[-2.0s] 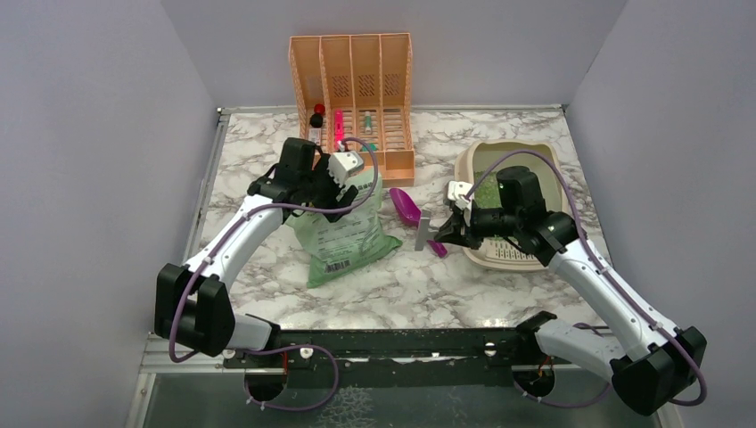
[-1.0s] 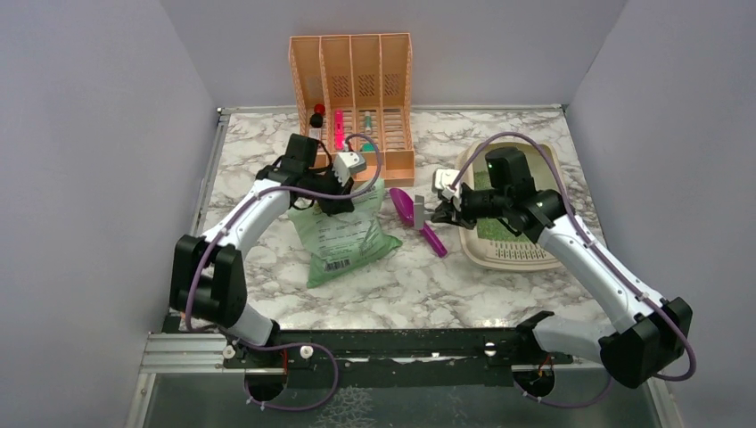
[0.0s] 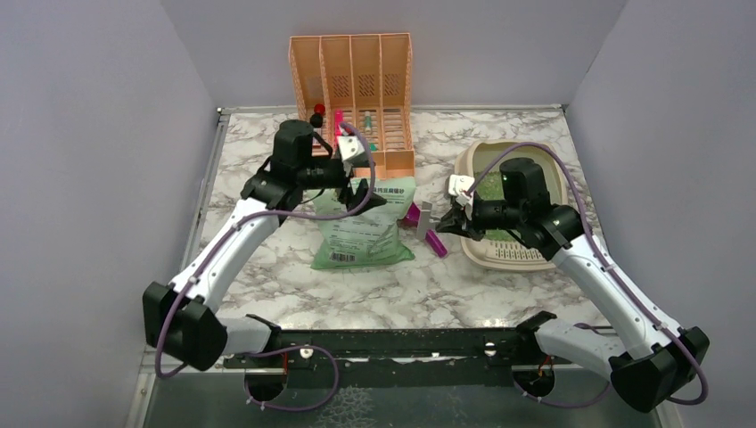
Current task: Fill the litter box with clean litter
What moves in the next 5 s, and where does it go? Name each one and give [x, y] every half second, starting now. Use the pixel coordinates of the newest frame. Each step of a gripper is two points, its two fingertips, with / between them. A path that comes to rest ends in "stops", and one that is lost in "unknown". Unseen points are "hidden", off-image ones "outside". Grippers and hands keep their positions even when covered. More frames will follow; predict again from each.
grey bag clip: [424, 221] [414, 217] [411, 205] [410, 206] [410, 205] [410, 203] [410, 201] [409, 197] [406, 190] [398, 175] [393, 167]
robot's left gripper: [377, 167]/[388, 200] [406, 185]/[406, 225] [421, 195]/[419, 230] [422, 182]/[425, 202] [425, 189]/[425, 194] [425, 186]/[425, 190] [425, 185]/[426, 189] [425, 184]/[426, 188] [400, 158]/[412, 199] [352, 178]/[362, 211] [343, 183]/[350, 214]
robot's right gripper: [437, 225]/[437, 225] [424, 223]/[424, 222] [419, 214]/[419, 213] [419, 214]/[419, 213] [418, 217]/[418, 209] [417, 224]/[421, 199] [418, 209]/[420, 194] [418, 211]/[420, 196] [418, 194]/[418, 193] [413, 148]/[413, 147] [402, 173]/[402, 173]

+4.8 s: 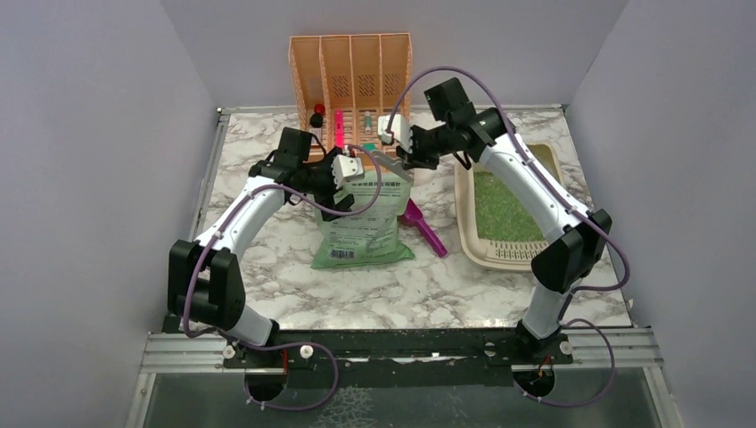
grey bag clip: [393, 166] [393, 169] [393, 172] [391, 173] [388, 173] [384, 174] [389, 170] [400, 161] [397, 146] [376, 166] [358, 184]
robot's left gripper: [344, 181]/[352, 212] [342, 189]/[347, 211] [335, 189]/[341, 208] [318, 184]/[328, 207] [323, 202]/[324, 204] [325, 203]/[325, 203] [329, 197]/[329, 197] [335, 191]/[336, 192] [345, 200]/[345, 200] stops
robot's right gripper: [403, 165]/[403, 164] [404, 175]/[404, 174] [402, 171]/[402, 171] [401, 173]/[401, 172] [400, 172]/[400, 171] [398, 172]/[398, 172] [392, 168]/[392, 168] [385, 163]/[385, 163] [410, 145]/[411, 144] [383, 182]/[383, 182] [369, 182]/[369, 181]

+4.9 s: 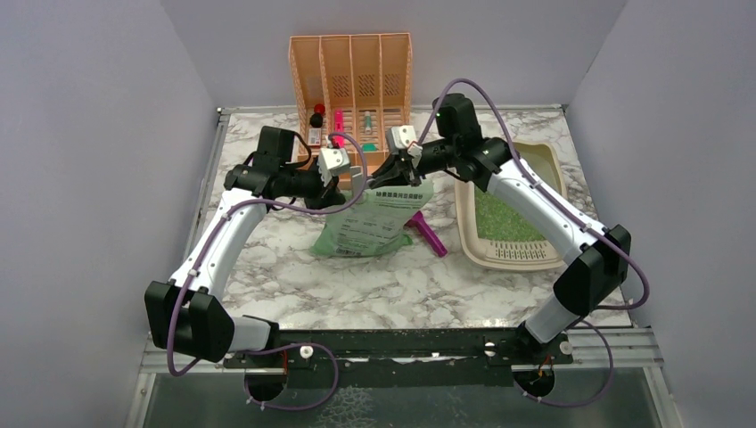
green litter bag: [371, 220] [367, 217] [363, 215] [361, 208] [360, 206] [360, 206] [360, 206] [360, 206] [361, 208] [364, 212] [365, 217]
grey bag clip: [358, 184] [358, 177] [358, 170] [377, 172] [404, 240] [417, 277] [424, 283] stops
robot's left gripper: [346, 200]/[346, 200] [347, 197]/[347, 198] [348, 189]/[348, 189] [340, 167]/[351, 190] [295, 166]/[325, 175] [278, 177]/[309, 172] [285, 171]/[313, 165] [308, 171]/[328, 168] [321, 162]/[326, 162] [329, 175]/[329, 175] [335, 197]/[335, 197]
robot's right gripper: [369, 182]/[368, 182] [375, 183]/[375, 182] [369, 171]/[369, 171] [381, 174]/[381, 173] [415, 230]/[415, 230] [429, 286]/[431, 286] [412, 256]/[436, 250] [399, 153]/[418, 160] [386, 157]/[390, 159] [395, 183]/[402, 185] [406, 185]/[418, 171]

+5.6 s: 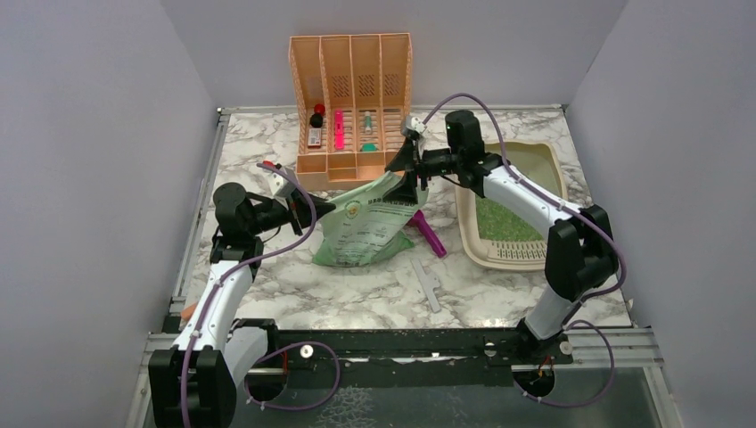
robot's left gripper: [336, 204]/[336, 204] [335, 199]/[336, 200] [330, 154]/[343, 185] [355, 186]/[363, 213] [352, 200]/[352, 200] [350, 205]/[350, 206] [343, 208]/[343, 208] [338, 188]/[351, 219] [366, 151]/[386, 184] [353, 190]/[369, 216] [352, 195]/[368, 222]
robot's right gripper: [383, 196]/[385, 172] [388, 188]/[388, 188] [387, 187]/[387, 187] [391, 190]/[391, 190] [397, 198]/[407, 167] [397, 209]/[408, 174] [400, 195]/[400, 195] [405, 208]/[405, 208] [402, 204]/[402, 204] [397, 214]/[397, 214] [399, 215]/[399, 215]

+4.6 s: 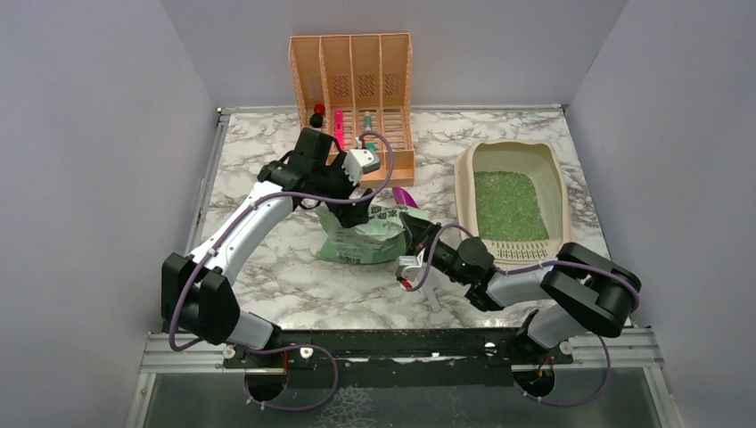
robot's left gripper: [353, 194]/[369, 220] [351, 191]/[366, 220] [356, 201]/[368, 234] [351, 206]/[352, 207] [349, 208]/[349, 208] [339, 197]/[348, 212] [330, 153]/[357, 183] [348, 197]/[366, 219] [344, 212]/[361, 236] [335, 210]/[352, 231] [341, 224]/[341, 224]
robot's right gripper: [398, 214]/[398, 214] [400, 214]/[400, 214] [395, 211]/[395, 211] [396, 218]/[396, 217] [378, 231]/[387, 206] [380, 202]/[380, 202] [382, 201]/[382, 201] [380, 214]/[380, 214] [379, 223]/[379, 223] [379, 226]/[379, 226] [383, 212]/[385, 209]

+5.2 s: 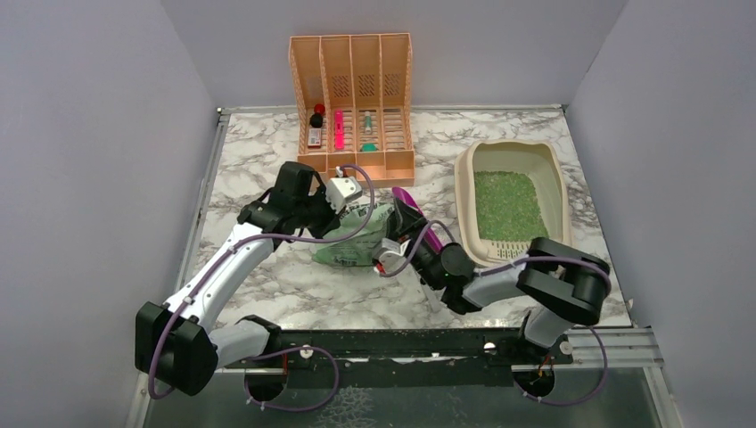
robot's left gripper: [339, 224]/[339, 224] [337, 222]/[337, 222] [336, 221]/[336, 221] [335, 220]/[335, 221] [335, 221]/[335, 221] [315, 201]/[339, 221] [291, 201]/[320, 197] [317, 238]/[328, 213] [325, 214]/[324, 185] [327, 209]/[326, 188] [328, 197]/[328, 191]
robot's right gripper: [388, 202]/[394, 196] [415, 184]/[444, 164] [414, 192]/[436, 204] [418, 198]/[428, 227] [412, 195]/[414, 212] [414, 201]/[414, 201] [419, 212]/[419, 212] [423, 214]/[423, 214] stops

